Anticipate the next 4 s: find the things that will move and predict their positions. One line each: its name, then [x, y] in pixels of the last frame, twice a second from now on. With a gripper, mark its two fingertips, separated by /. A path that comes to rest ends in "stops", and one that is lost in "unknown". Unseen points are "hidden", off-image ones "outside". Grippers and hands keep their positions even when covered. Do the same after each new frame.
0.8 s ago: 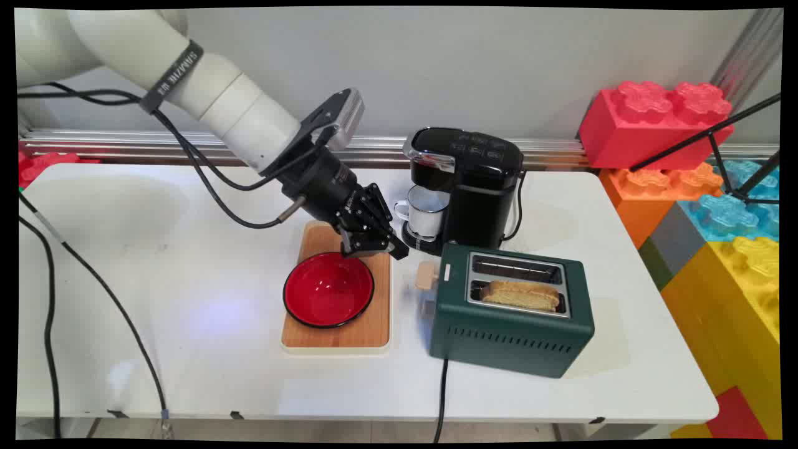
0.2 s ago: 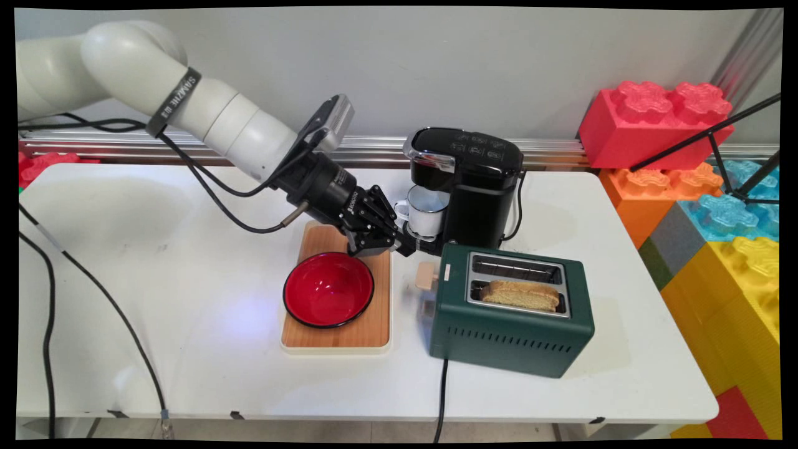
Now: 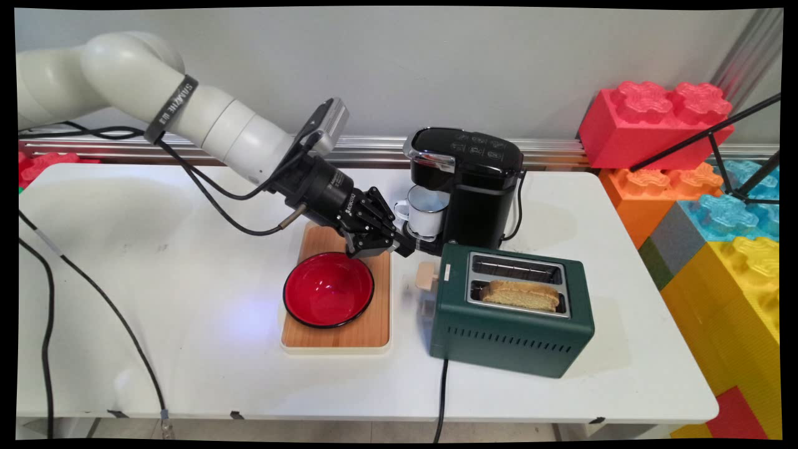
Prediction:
black robot gripper: [408, 254]/[413, 248] [408, 256]/[413, 250] [410, 261]/[415, 255] [413, 266]/[418, 260] [420, 271]/[425, 264] [424, 275]/[429, 268] [425, 278]/[430, 271] [423, 283]/[428, 276] [423, 287]/[428, 281]

